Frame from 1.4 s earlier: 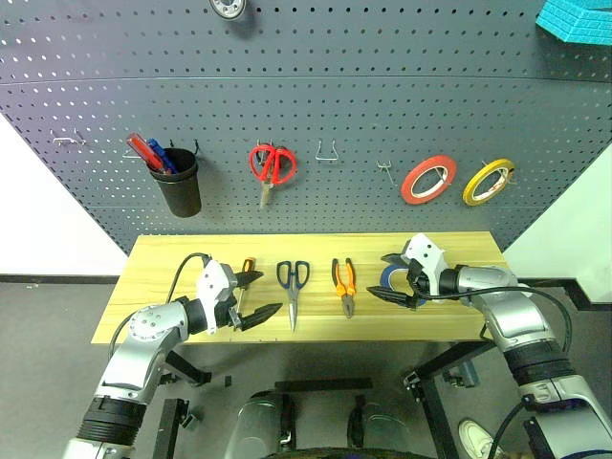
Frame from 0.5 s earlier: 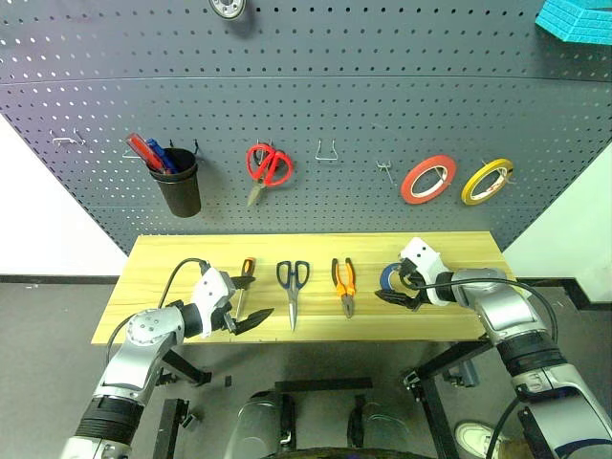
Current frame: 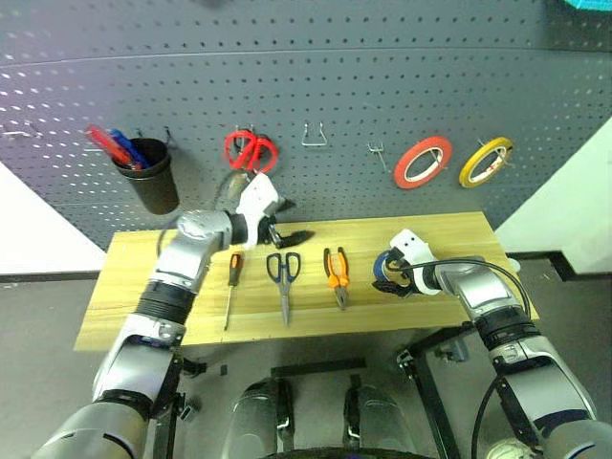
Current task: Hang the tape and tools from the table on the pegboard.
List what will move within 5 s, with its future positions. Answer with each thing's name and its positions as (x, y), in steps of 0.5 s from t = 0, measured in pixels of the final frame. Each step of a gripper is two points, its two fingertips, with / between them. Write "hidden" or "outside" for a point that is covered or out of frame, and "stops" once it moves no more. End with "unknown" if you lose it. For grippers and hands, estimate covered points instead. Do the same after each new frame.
blue tape roll: (395, 271) (392, 266) (389, 261) (391, 254) (387, 194) (376, 154) (357, 159) (359, 159) (360, 152) (363, 143) (364, 138)
orange and black pliers: (338, 277) (335, 274) (332, 270) (330, 267) (329, 266) (328, 270) (328, 270) (328, 270) (328, 267) (327, 262) (327, 257)
blue-handled scissors: (284, 281) (281, 278) (278, 276) (275, 273) (274, 273) (274, 276) (274, 276) (274, 277) (274, 273) (273, 268) (273, 266)
orange and black screwdriver: (232, 283) (229, 281) (225, 278) (222, 276) (221, 276) (222, 279) (222, 279) (222, 280) (221, 277) (219, 272) (219, 270)
left gripper: (295, 204)/(315, 232) (300, 223)/(315, 254) (304, 243)/(315, 276) (304, 251)/(312, 289) (273, 213)/(283, 250) (262, 180)/(279, 216) (256, 188)/(273, 223) (242, 218)/(257, 252) (242, 241)/(254, 274) (246, 251)/(257, 283) (246, 250)/(257, 282)
right gripper: (387, 263)/(372, 284) (383, 262)/(372, 278) (378, 261)/(371, 272) (380, 255)/(375, 262) (377, 211)/(367, 222) (362, 169)/(353, 179) (340, 165)/(329, 176) (346, 195)/(328, 222) (338, 213)/(322, 244) (324, 222)/(314, 252) (318, 233)/(312, 257)

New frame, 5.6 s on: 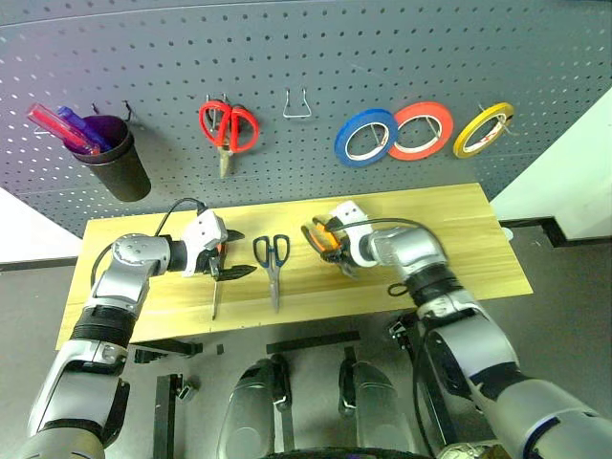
blue tape roll: (366, 138) (360, 150) (353, 161) (355, 164) (355, 166) (358, 168) (361, 169) (376, 145) (381, 138) stops
orange and black pliers: (329, 247) (318, 156) (300, 61) (286, 76) (297, 104) (302, 117) (307, 130) (315, 100) (318, 90) stops
blue-handled scissors: (273, 265) (271, 273) (269, 279) (270, 280) (271, 281) (274, 282) (276, 283) (278, 268) (280, 263) (275, 262) (268, 261)
orange and black screwdriver: (218, 270) (218, 275) (217, 282) (218, 282) (220, 284) (223, 285) (226, 285) (226, 269) (228, 263) stops
left gripper: (245, 236)/(257, 268) (227, 180)/(243, 216) (207, 134)/(231, 166) (205, 142)/(231, 173) (207, 153)/(233, 181) (217, 185)/(244, 208) (228, 217)/(254, 235) (268, 252)/(286, 252) (267, 276)/(297, 290) (267, 274)/(287, 282) (265, 274)/(274, 276)
right gripper: (323, 241)/(320, 254) (314, 162)/(306, 173) (295, 68)/(284, 76) (281, 83)/(271, 89) (295, 114)/(285, 124) (314, 149)/(299, 168) (333, 184)/(313, 213) (348, 226)/(330, 251) (369, 216)/(354, 245) (374, 216)/(359, 246) (379, 217)/(364, 246)

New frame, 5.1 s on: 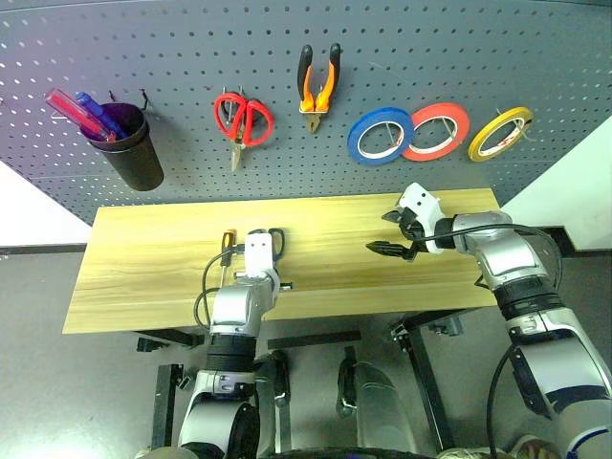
blue tape roll: (381, 136) (381, 140) (380, 147) (377, 156) (376, 157) (374, 158) (372, 158) (370, 161) (377, 159) (380, 149) (380, 144)
orange and black pliers: (318, 88) (319, 93) (320, 101) (318, 112) (318, 114) (316, 116) (315, 117) (312, 120) (320, 118) (321, 105) (319, 100)
blue-handled scissors: (267, 261) (268, 226) (262, 182) (241, 143) (247, 163) (253, 164) (250, 157) (250, 157) (255, 156) (253, 147) (250, 143)
orange and black screwdriver: (226, 262) (227, 265) (228, 269) (230, 273) (230, 274) (229, 275) (229, 276) (229, 277) (232, 274) (231, 269) (229, 266)
left gripper: (265, 274)/(272, 275) (259, 241)/(265, 244) (251, 200)/(257, 205) (240, 169)/(247, 175) (243, 188)/(250, 193) (247, 182)/(256, 186) (230, 174)/(252, 180) (211, 216)/(238, 229) (210, 256)/(236, 261) (216, 257)/(242, 259) (223, 255)/(240, 256)
right gripper: (381, 217)/(365, 246) (375, 195)/(359, 226) (369, 166)/(353, 201) (376, 137)/(361, 174) (377, 132)/(363, 168) (379, 125)/(365, 160) (378, 133)/(365, 168) (347, 170)/(347, 210) (328, 187)/(329, 228) (310, 223)/(302, 252) (313, 228)/(305, 257)

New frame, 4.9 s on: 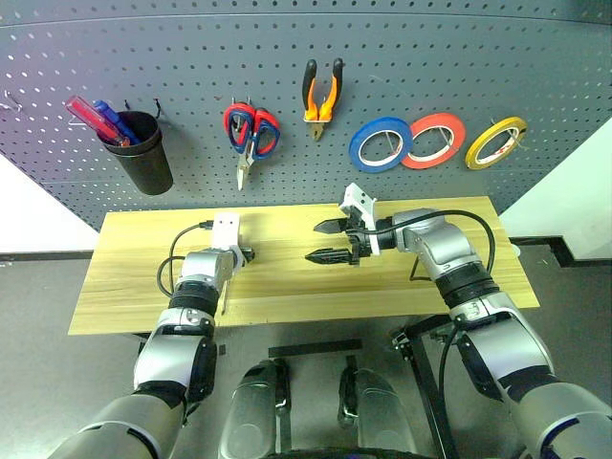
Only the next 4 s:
blue tape roll: (381, 144) (377, 144) (379, 146) (378, 160) (381, 171) (378, 174) (371, 174) (366, 173) (363, 174)
orange and black pliers: (320, 99) (317, 100) (317, 100) (323, 116) (330, 128) (326, 132) (319, 133) (312, 136) (309, 139)
blue-handled scissors: (251, 143) (247, 143) (247, 143) (256, 154) (266, 162) (264, 166) (257, 169) (252, 171) (251, 173)
orange and black screwdriver: (229, 266) (222, 262) (199, 231) (162, 141) (93, 40) (122, 73) (151, 126) (163, 150) (162, 153)
left gripper: (224, 255)/(244, 256) (219, 251)/(226, 252) (200, 216)/(209, 219) (159, 123)/(172, 125) (76, 8)/(97, 8) (111, 48)/(126, 50) (143, 113)/(165, 121) (183, 172)/(210, 193) (229, 230)/(242, 253)
right gripper: (313, 229)/(305, 257) (315, 218)/(307, 248) (326, 173)/(319, 208) (335, 120)/(329, 159) (335, 101)/(328, 142) (333, 102)/(324, 142) (352, 114)/(340, 153) (371, 161)/(359, 196) (367, 206)/(356, 237)

